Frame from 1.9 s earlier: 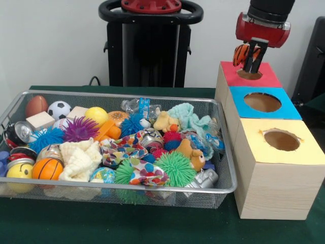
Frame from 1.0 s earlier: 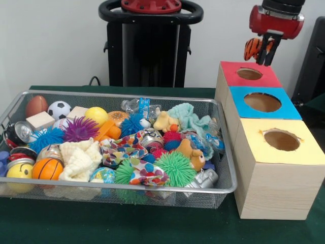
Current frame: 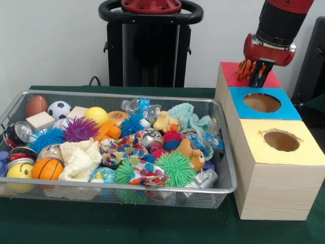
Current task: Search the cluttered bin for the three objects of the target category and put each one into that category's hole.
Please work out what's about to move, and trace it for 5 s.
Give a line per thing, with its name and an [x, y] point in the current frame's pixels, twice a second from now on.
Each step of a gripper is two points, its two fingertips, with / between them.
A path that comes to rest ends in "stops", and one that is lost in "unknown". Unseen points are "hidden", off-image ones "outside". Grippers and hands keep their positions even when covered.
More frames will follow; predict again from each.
gripper: [253, 88]/[253, 88] [253, 88]/[253, 88] [253, 88]/[253, 88] [253, 88]/[253, 88] [252, 87]/[240, 85] [253, 87]/[237, 84] [253, 87]/[237, 84] [256, 78]/[240, 75] [259, 52]/[243, 49] [255, 42]/[238, 39] [249, 45]/[232, 42]

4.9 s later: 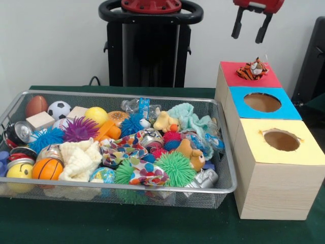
gripper: [253, 42]/[236, 38] [246, 50]/[231, 46] [235, 57]/[220, 53] [220, 62]/[207, 58] [221, 52]/[208, 46] [217, 42]/[201, 37] [210, 28]/[193, 22] [223, 24]/[206, 18] [229, 24]/[212, 18] [224, 26]/[208, 20] [221, 30]/[206, 23]

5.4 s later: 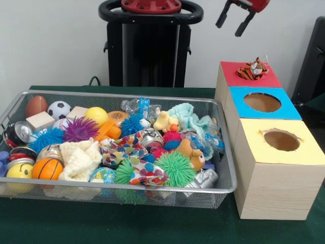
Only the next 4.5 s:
gripper: [234, 35]/[221, 28] [245, 36]/[232, 30] [238, 38]/[224, 31] [229, 40]/[216, 33] [226, 40]/[213, 31] [225, 38]/[212, 29] [232, 44]/[218, 35] [246, 57]/[230, 50] [256, 62]/[240, 56] [263, 76]/[246, 71]

